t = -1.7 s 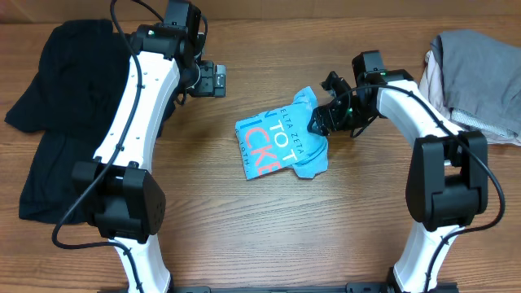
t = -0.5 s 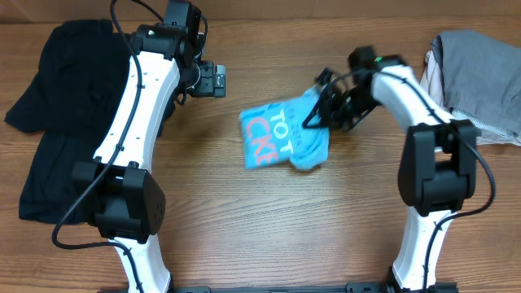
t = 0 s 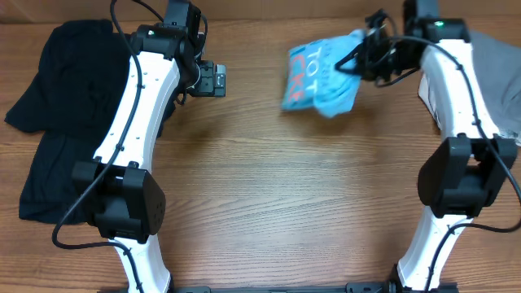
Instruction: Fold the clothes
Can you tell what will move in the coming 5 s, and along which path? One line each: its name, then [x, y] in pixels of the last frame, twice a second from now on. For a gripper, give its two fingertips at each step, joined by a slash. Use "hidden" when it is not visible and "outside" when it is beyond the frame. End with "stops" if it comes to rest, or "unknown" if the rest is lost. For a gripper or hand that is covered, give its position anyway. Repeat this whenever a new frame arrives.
light blue printed T-shirt: [323, 75] [422, 52] [497, 34] [501, 51] [494, 77] [494, 85] stops
robot's left gripper: [179, 91]/[219, 90] [179, 91]/[219, 89] [179, 89]/[219, 87] [180, 88]/[220, 86] [180, 84]/[220, 83] [180, 83]/[220, 81] [181, 81]/[221, 79] [181, 76]/[221, 74] stops
robot's right gripper: [338, 68]/[339, 68] [461, 14]/[461, 15] outside outside [498, 91]/[505, 125] [487, 99]/[510, 131] outside [490, 67]/outside [481, 74]/[511, 93] outside [487, 11]/[519, 35]

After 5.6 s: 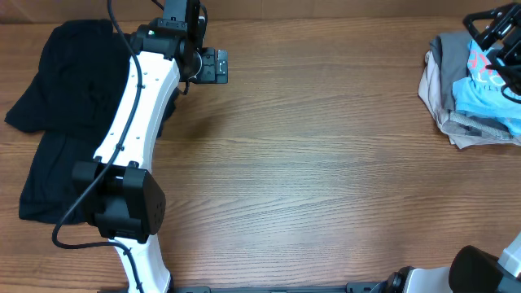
robot's left gripper: [182, 75]/[221, 73] [182, 75]/[221, 73] [182, 75]/[221, 73] [182, 75]/[221, 73] [182, 75]/[221, 73] [182, 75]/[221, 73] [182, 75]/[221, 73] [179, 58]/[220, 55] [149, 47]/[196, 43] [135, 133]/[177, 129] [137, 160]/[179, 158]
robot's right gripper: [463, 23]/[489, 52] [420, 53]/[474, 59] [392, 115]/[440, 113] [373, 158]/[417, 151] [371, 165]/[413, 161] stops

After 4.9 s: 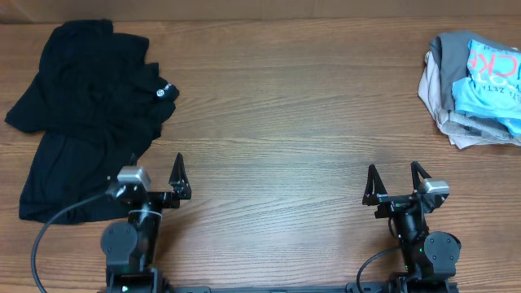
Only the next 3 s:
robot's left gripper: [136, 156]/[178, 155] [138, 168]/[180, 166] [140, 173]/[181, 171] stops

